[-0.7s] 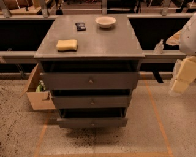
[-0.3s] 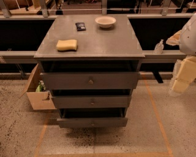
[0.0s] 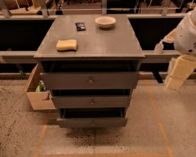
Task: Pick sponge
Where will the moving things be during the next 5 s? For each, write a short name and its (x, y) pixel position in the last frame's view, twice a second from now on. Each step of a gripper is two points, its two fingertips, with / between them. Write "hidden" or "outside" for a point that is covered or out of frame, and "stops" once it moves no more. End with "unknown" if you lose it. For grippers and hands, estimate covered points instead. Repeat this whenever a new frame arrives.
robot gripper: (170, 90)/(162, 40) (139, 68)/(142, 25) (120, 55)/(123, 18) (109, 49)/(110, 16) (106, 47)/(104, 16) (97, 48)/(99, 21) (89, 49)/(93, 25) (82, 50)/(86, 28) (74, 52)/(79, 30) (68, 53)/(73, 34) (64, 52)/(68, 39)

